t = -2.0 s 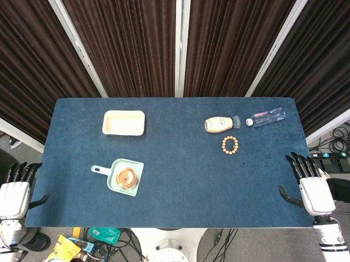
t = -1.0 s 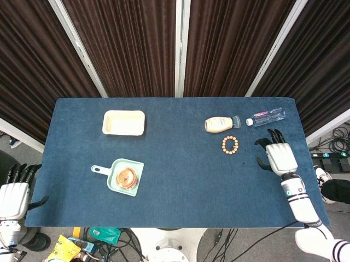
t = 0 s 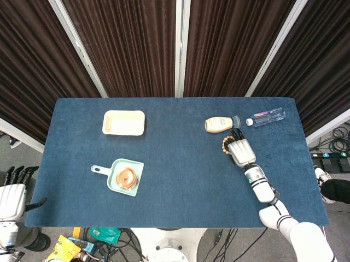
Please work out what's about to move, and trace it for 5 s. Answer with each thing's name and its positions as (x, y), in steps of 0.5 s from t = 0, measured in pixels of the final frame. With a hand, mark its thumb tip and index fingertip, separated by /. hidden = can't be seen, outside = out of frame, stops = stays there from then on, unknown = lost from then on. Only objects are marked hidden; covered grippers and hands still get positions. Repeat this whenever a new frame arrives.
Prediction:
wooden bead bracelet: (230, 145) (231, 146) (231, 147) (228, 153) (222, 154) (222, 158) (222, 155) (224, 154) (227, 154) (230, 155) (232, 156)
right robot hand: (230, 152)/(226, 144) (231, 153)/(227, 145) (232, 153)/(229, 146) (232, 155)/(229, 149) (229, 151)/(223, 156) (229, 152)/(217, 158) (242, 148)/(214, 162) (230, 147)/(218, 162) (224, 144)/(223, 164) (226, 144)/(226, 164) (228, 144)/(228, 165)

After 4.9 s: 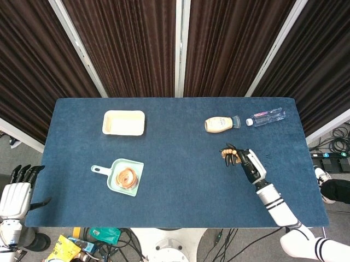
wooden bead bracelet: (231, 156) (232, 156) (233, 155) (226, 148) (223, 145) (225, 148) (228, 151) (228, 153) (226, 153) (228, 152) (227, 148)
right robot hand: (227, 144)/(227, 165) (229, 143)/(230, 165) (229, 142)/(230, 165) (229, 142)/(221, 154) (229, 142)/(217, 151) (228, 143)/(220, 156) (223, 143)/(224, 158) (220, 143)/(222, 159) (220, 144)/(223, 160) (225, 143)/(223, 159) (229, 144)/(222, 154)

